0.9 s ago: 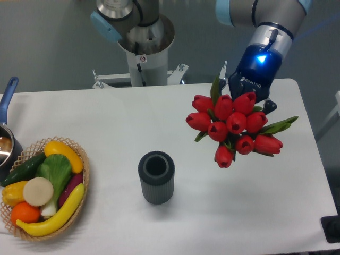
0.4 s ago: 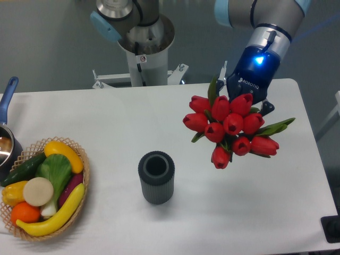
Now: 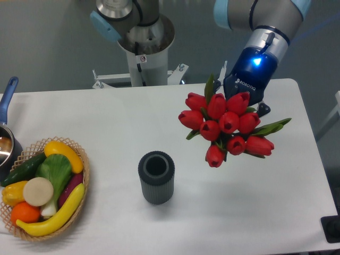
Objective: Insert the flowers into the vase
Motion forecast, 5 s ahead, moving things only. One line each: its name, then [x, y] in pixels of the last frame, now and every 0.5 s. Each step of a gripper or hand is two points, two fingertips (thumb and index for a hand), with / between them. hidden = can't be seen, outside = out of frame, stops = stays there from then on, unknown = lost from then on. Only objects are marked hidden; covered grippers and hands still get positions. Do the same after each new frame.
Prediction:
red tulip bouquet: [227, 126] [209, 121] [173, 113] [156, 123] [154, 133] [157, 147] [158, 155] [161, 157] [160, 156] [155, 158] [151, 156]
human hand: outside outside outside outside outside outside outside outside outside [176, 253]/[149, 242] [179, 193]/[150, 205]
gripper: [222, 138]/[212, 133] [205, 143]/[195, 136] [171, 142]/[162, 133] [155, 151]/[148, 143] [151, 154]/[144, 145] [158, 162]/[150, 154] [158, 167]/[151, 159] [161, 170]/[153, 161] [172, 170]/[155, 153] [186, 163]/[160, 140] [226, 135]/[196, 122]

